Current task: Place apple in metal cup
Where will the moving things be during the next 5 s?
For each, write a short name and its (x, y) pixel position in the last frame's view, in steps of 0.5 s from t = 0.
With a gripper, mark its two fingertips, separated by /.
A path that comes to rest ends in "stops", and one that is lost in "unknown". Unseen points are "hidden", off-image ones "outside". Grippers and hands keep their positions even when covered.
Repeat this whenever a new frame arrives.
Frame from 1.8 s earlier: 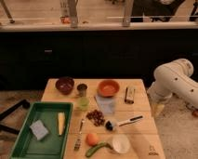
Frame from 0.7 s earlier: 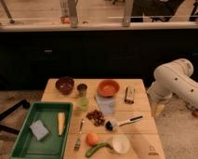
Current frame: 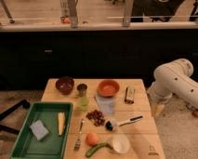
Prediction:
robot's right gripper: (152, 115)/(147, 93) (152, 115)/(147, 93) (152, 116)/(147, 93) (147, 121)/(140, 97) (142, 127)/(133, 102) (135, 132)/(123, 108) (129, 137)/(115, 113) (126, 144)/(110, 119) (122, 148)/(107, 122) (119, 150)/(107, 122) (118, 151)/(106, 123)

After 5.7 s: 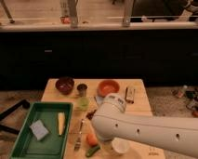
robot's right gripper: (105, 154)/(96, 125) (99, 155)/(94, 126) (94, 156)/(93, 129) (92, 157)/(92, 129) (89, 156)/(88, 129) (87, 155)/(85, 129) (89, 153)/(86, 128) (90, 153)/(87, 129) (90, 153)/(87, 129) (90, 145)/(88, 135) (89, 140)/(89, 138)

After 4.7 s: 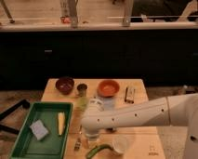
red-orange apple: (93, 140) (92, 139) hidden hidden (97, 110) (97, 108) (97, 107) (96, 105) (94, 102) (92, 100) (90, 97)
robot's right gripper: (89, 142)/(89, 138) (88, 139)/(88, 138) (88, 135)/(88, 133) (91, 123)/(90, 121) (95, 112)/(95, 111) (94, 105)/(94, 103) (94, 105)/(94, 103) (93, 104)/(93, 103) (92, 102)/(92, 100) (89, 99)/(89, 98) (88, 97)/(88, 96)

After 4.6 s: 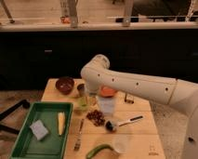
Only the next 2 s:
red-orange apple: (92, 99) (90, 97) (87, 94) (86, 93) (88, 91)
robot's right gripper: (89, 99)/(89, 97) (87, 96)/(87, 95) (84, 93)/(84, 92) (84, 93)/(84, 92) (85, 91)/(85, 89)

